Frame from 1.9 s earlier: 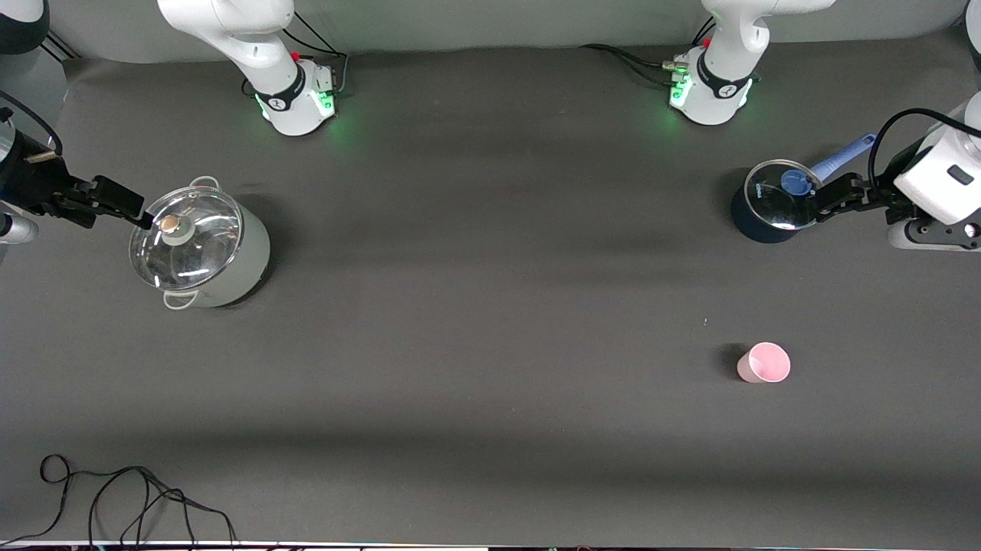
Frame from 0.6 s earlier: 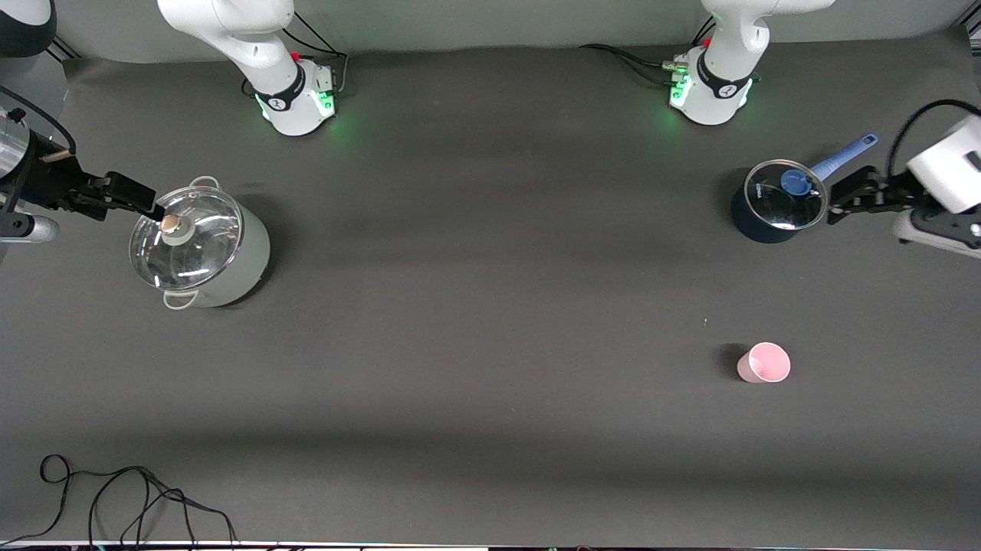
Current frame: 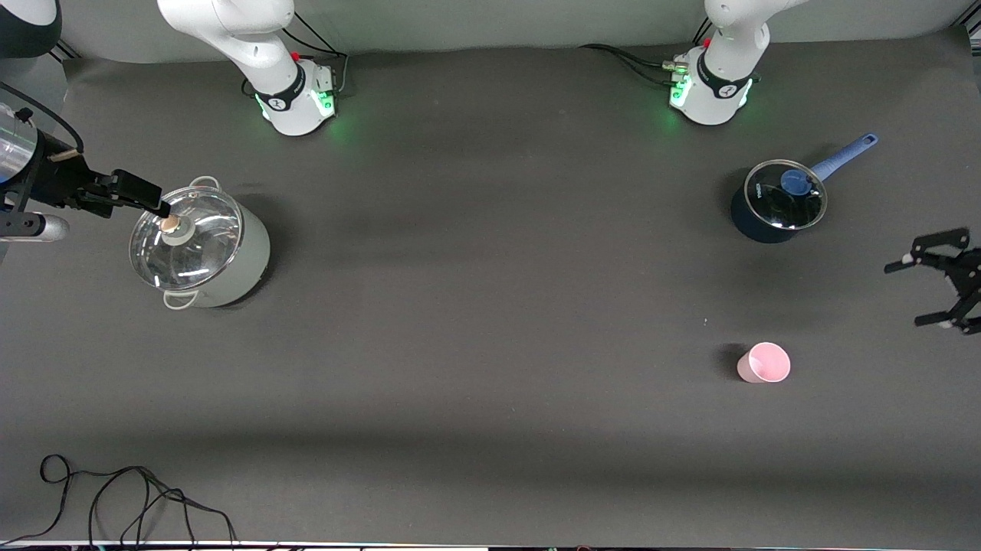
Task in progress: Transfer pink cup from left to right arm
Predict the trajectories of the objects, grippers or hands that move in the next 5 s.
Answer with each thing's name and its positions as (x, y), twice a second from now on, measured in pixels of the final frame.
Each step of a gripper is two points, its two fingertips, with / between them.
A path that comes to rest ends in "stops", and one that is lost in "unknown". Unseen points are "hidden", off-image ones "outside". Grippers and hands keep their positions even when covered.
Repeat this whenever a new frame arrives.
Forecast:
pink cup: (763, 363) (763, 363) (763, 363) (763, 363) (763, 363) (762, 365) (757, 370) (701, 367) (618, 310) (535, 251) (521, 240)
robot's left gripper: (885, 272)/(913, 320) (837, 302)/(855, 346) (803, 319)/(823, 358) (780, 330)/(800, 368) (752, 345)/(773, 383) (744, 357)/(759, 384) (739, 361)/(754, 388) (683, 359)/(702, 389) (550, 276)/(572, 307) (507, 234)/(530, 265) (509, 236)/(532, 266)
robot's right gripper: (113, 212)/(166, 212) (114, 212)/(166, 213) (114, 212)/(167, 213) (114, 212)/(166, 213) (114, 212)/(166, 213) (114, 212)/(166, 212) (113, 212)/(166, 212) (112, 210)/(159, 217) (150, 175)/(183, 207) (273, 156)/(295, 206) (390, 171)/(401, 229)

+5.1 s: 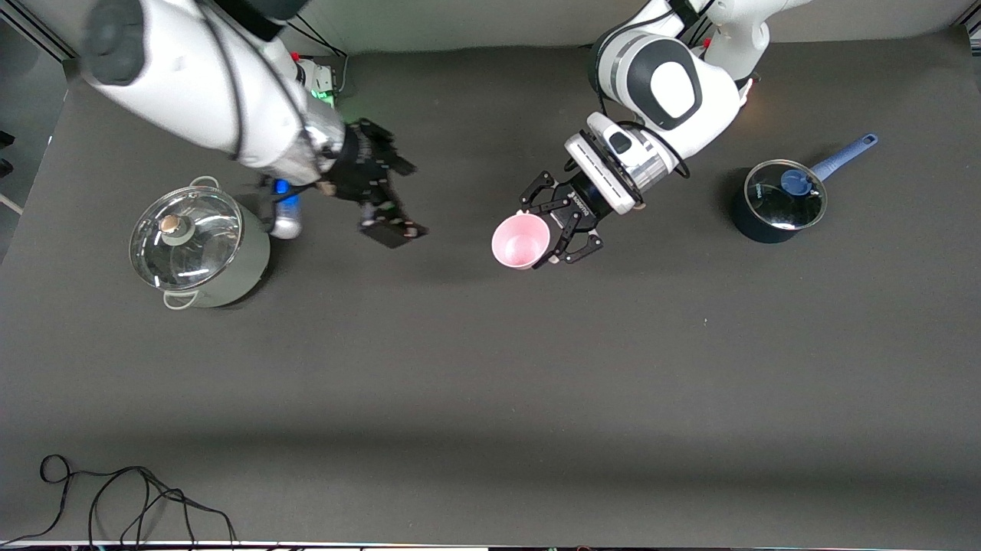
pink cup: (521, 240) (523, 242) (521, 240) (520, 240) (504, 235) (430, 234) (356, 232) (234, 222) (213, 246) (249, 289) (276, 313)
robot's left gripper: (509, 236)/(532, 266) (510, 236)/(533, 267) (508, 234)/(531, 265) (508, 234)/(531, 265) (503, 230)/(526, 261) (506, 230)/(534, 267) (523, 242)/(560, 283) (571, 285)/(610, 320) (579, 288)/(619, 319) (583, 307)/(618, 331) (585, 324)/(599, 325)
robot's right gripper: (413, 175)/(423, 232) (462, 165)/(489, 210) (476, 187)/(512, 223) (484, 203)/(514, 232) (501, 223)/(504, 226) (485, 230)/(487, 232) (365, 232)/(367, 234) (199, 219)/(201, 219) (172, 247)/(175, 247) (226, 293)/(228, 293) (263, 313)/(265, 313)

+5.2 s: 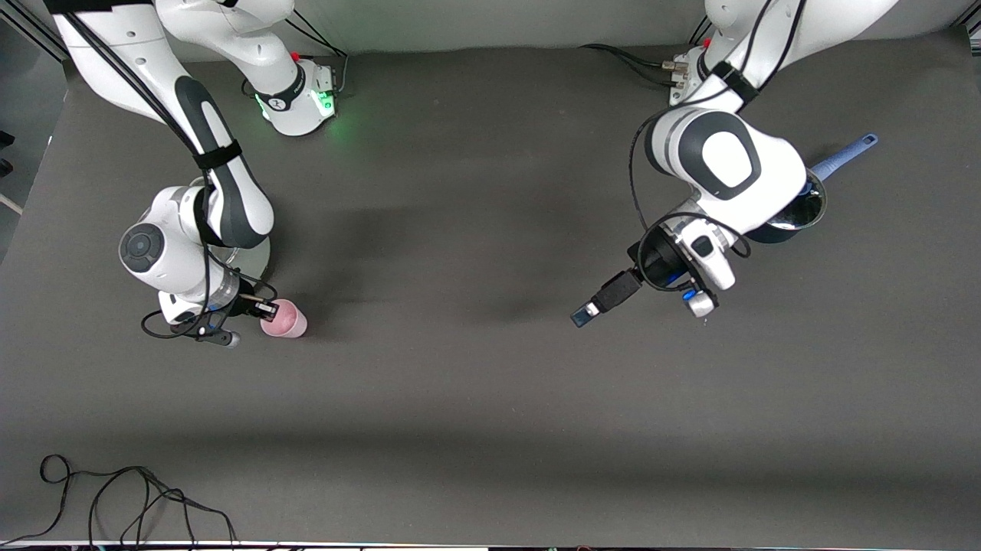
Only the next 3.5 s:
robot's left gripper: (575, 323)/(582, 316) (569, 299)/(583, 290) (670, 257)/(710, 260) (788, 269)/(848, 269) (812, 267)/(875, 266) (807, 267)/(870, 265) (807, 263)/(869, 263) (803, 254)/(866, 253)
robot's right gripper: (268, 317)/(269, 317) (255, 317)/(275, 322) (200, 279)/(242, 284) (123, 218)/(174, 222) (113, 210)/(165, 216) (114, 211)/(166, 217) (97, 222)/(151, 225) (77, 226)/(134, 228)

